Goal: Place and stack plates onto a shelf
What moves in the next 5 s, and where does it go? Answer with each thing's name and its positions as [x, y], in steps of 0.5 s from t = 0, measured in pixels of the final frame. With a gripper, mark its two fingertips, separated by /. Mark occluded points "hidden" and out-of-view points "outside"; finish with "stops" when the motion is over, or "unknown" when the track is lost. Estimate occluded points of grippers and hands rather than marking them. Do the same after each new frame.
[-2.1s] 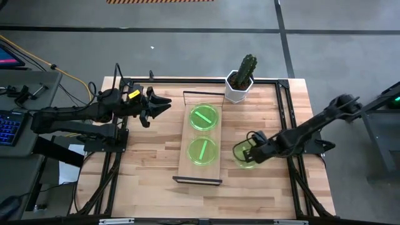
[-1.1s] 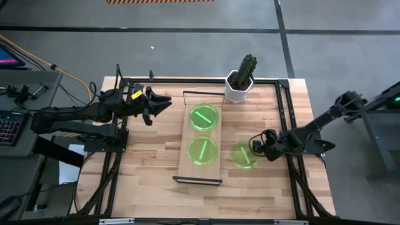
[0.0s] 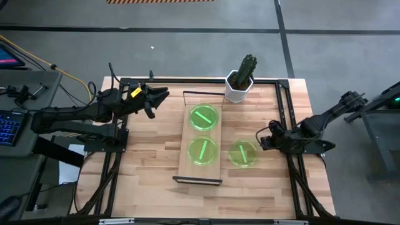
translucent green plate: [242, 154] [242, 154] [242, 154] [240, 152] [234, 148] [241, 141] [244, 142] [244, 142] [244, 142] [244, 142] [240, 140]
robot's right gripper: [261, 145]/[261, 145] [254, 143]/[257, 144] [248, 141]/[252, 141] [250, 143]/[250, 142] [247, 142]/[247, 142] [254, 132]/[254, 132] [254, 126]/[254, 126] [253, 131]/[257, 131] [250, 132]/[256, 132] [250, 133]/[253, 133] [251, 133]/[251, 133]

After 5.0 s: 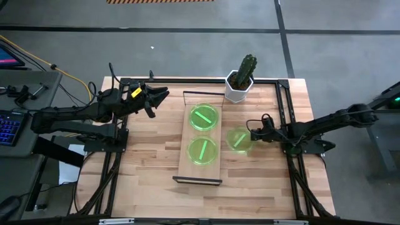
translucent green plate: [240, 140] [237, 137] [234, 133] [231, 130] [214, 141] [203, 149] [202, 151] stops
robot's left gripper: [167, 88]/[169, 91] [168, 89]/[169, 92] [168, 89]/[169, 92] [168, 89]/[169, 92] [168, 89]/[169, 92] [168, 89]/[169, 92] [168, 89]/[169, 92] [168, 89]/[170, 92] [168, 90]/[170, 93] [170, 94]/[171, 97] [169, 105]/[169, 105]
robot's right gripper: [251, 133]/[251, 133] [250, 131]/[250, 131] [249, 128]/[249, 128] [244, 125]/[244, 125] [227, 131]/[227, 131] [216, 137]/[216, 137] [214, 140]/[214, 140] [211, 136]/[215, 134] [231, 134]/[236, 130] [236, 131]/[237, 129] [238, 128]/[238, 127]

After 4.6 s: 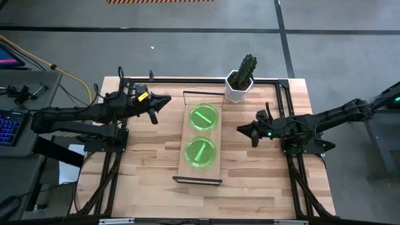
robot's left gripper: [170, 96]/[171, 97] [167, 107]/[167, 107] [159, 117]/[159, 117] [159, 125]/[159, 125] stops
robot's right gripper: [237, 129]/[238, 128] [238, 127]/[238, 127] [240, 125]/[240, 125] [241, 125]/[241, 125] [247, 129]/[247, 129] [251, 130]/[251, 130] [252, 130]/[252, 130] [250, 130]/[250, 130] [249, 127]/[249, 127] [251, 127]/[251, 127] [250, 133]/[250, 133]

